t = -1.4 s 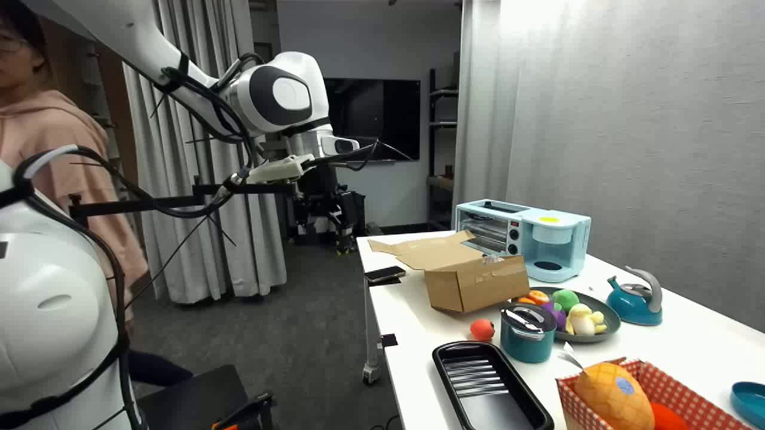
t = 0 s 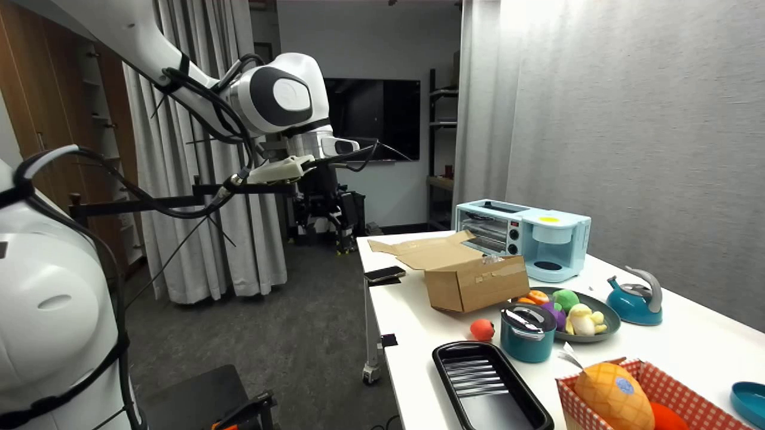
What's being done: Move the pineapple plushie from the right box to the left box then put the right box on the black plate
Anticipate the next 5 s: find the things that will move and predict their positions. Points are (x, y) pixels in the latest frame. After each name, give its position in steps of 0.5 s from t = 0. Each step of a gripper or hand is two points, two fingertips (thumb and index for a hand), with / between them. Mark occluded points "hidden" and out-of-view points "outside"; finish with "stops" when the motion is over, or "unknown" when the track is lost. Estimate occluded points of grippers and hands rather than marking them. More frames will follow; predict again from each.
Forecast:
human hand: outside outside outside outside outside outside (96, 299)/(111, 295) (99, 314)/(116, 311) (103, 331)/(122, 328) (105, 335)/(120, 333) (109, 336)/(139, 334)
gripper: (345, 247)/(316, 245) (345, 248)/(316, 245) (361, 252)/(329, 253) (401, 267)/(364, 272) (451, 309)/(408, 313) (505, 330)/(460, 335) (567, 330)/(515, 338) (621, 342)/(564, 347) (639, 370)/(580, 371) (635, 392)/(576, 390) (637, 394)/(577, 393)

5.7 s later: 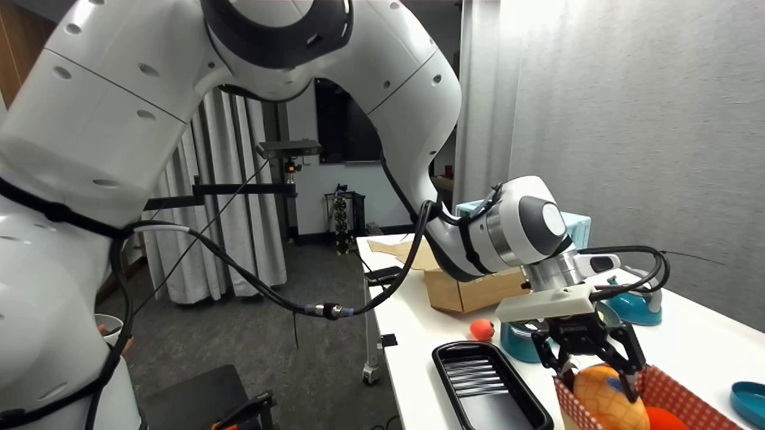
pineapple plushie: (616, 407) (626, 408) (602, 386) (570, 357) (537, 329) (504, 304) (483, 280) (495, 260) (485, 257) (471, 239) (455, 216)
red checkered box: (647, 418) (647, 417) (637, 412) (625, 406) (614, 400) stops
round red plush fruit: (656, 426) (663, 427) (647, 417) (626, 405) (604, 392) stops
gripper: (634, 398)/(579, 394) (629, 400)/(604, 398) (610, 365)/(596, 366) (560, 319)/(549, 321) (534, 306)/(524, 308) (480, 299)/(472, 301) (477, 267)/(470, 271) (488, 251)/(482, 256) (475, 248)/(469, 252) (472, 248)/(465, 252) (457, 222)/(450, 226)

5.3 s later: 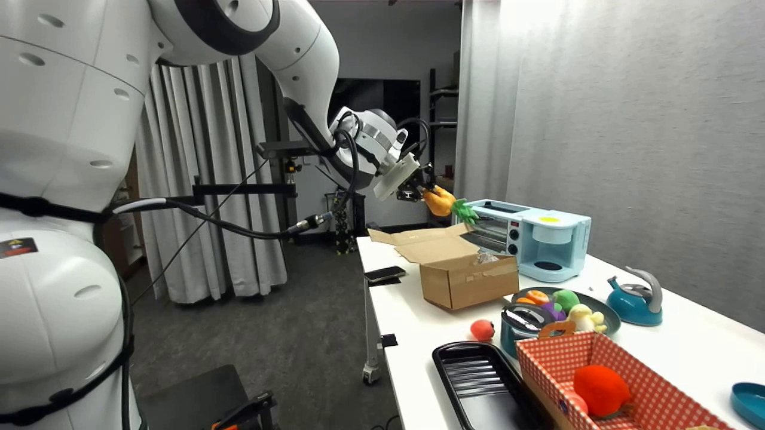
pineapple plushie: (447, 204) (443, 232) (439, 254) (443, 259) (454, 254) (458, 251) (461, 247) (464, 242) (472, 269) stops
human hand: outside outside outside outside outside outside (121, 234)/(147, 219) (126, 247)/(155, 226) (126, 250)/(156, 230) (113, 243)/(135, 235) outside
gripper: (440, 197)/(435, 201) (438, 208)/(433, 212) (433, 249)/(426, 252) (432, 254)/(426, 257) (447, 247)/(441, 250) (450, 242)/(443, 246) (452, 238)/(446, 243) (460, 231)/(448, 241) (464, 225)/(440, 245) (466, 226)/(442, 247) (466, 231)/(443, 253)

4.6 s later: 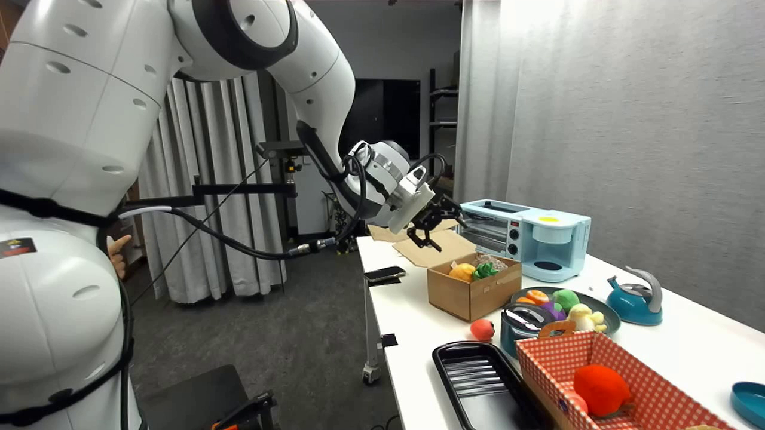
round red plush fruit: (601, 391) (601, 391) (601, 391) (601, 391) (601, 391) (601, 391) (601, 391) (602, 391) (617, 399) stops
small pink plush fruit: (573, 405) (573, 405) (573, 405) (573, 405) (573, 405) (573, 405) (573, 405) (573, 406) (587, 414) stops
human hand: (110, 241)/(130, 237) outside outside outside outside outside (104, 305)/(127, 291) (108, 315)/(134, 303) (108, 311)/(132, 300) (107, 297)/(133, 282) (115, 319)/(133, 313)
gripper: (466, 227)/(443, 249) (466, 232)/(443, 254) (454, 249)/(430, 268) (499, 295)/(471, 314) (518, 328)/(484, 341) (517, 325)/(485, 328) (518, 316)/(487, 312) (559, 343)/(522, 337) (575, 359)/(535, 351) (555, 350)/(517, 345) (542, 347)/(506, 343)

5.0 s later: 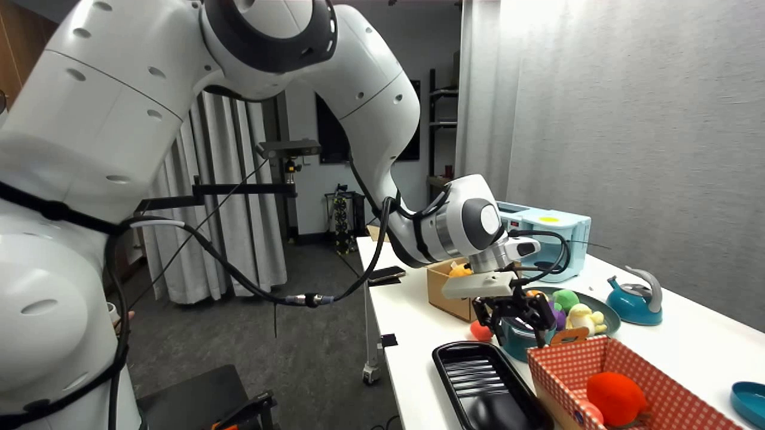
red checkered box: (625, 404) (625, 404) (628, 407) (635, 413) (643, 419) (626, 406) (597, 383) (550, 370) (509, 370) (495, 377) (488, 389)
round red plush fruit: (617, 399) (617, 399) (623, 407) hidden hidden hidden hidden (544, 380) (513, 376) (498, 392) (492, 416)
small pink plush fruit: (587, 414) (587, 414) (586, 422) hidden hidden hidden (555, 386) (514, 359) (484, 356) (473, 367) (472, 379)
gripper: (542, 347)/(506, 343) (560, 372)/(521, 369) (556, 388)/(535, 386) (588, 404)/(580, 403) (603, 413)/(595, 413) (571, 387)/(564, 387) (547, 356)/(540, 357) (509, 330)/(503, 330) (482, 329)/(476, 328) (476, 332)/(470, 331) (485, 329)/(461, 327)

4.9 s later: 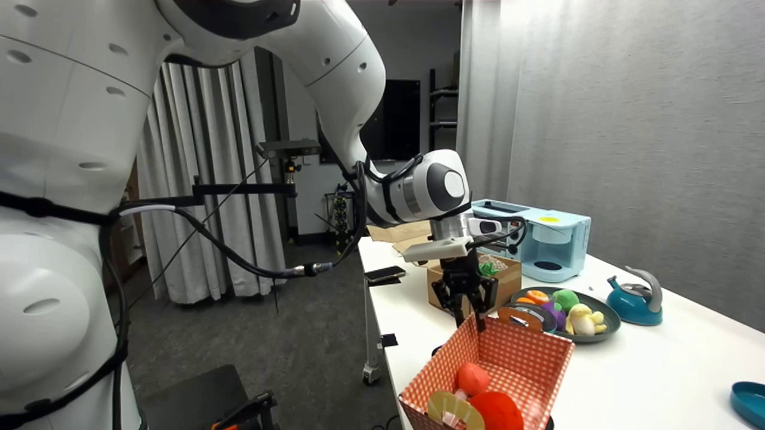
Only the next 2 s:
gripper: (482, 331)/(464, 329) (492, 321)/(454, 319) (487, 304)/(448, 304) (466, 275)/(431, 277) (419, 254)/(394, 257)

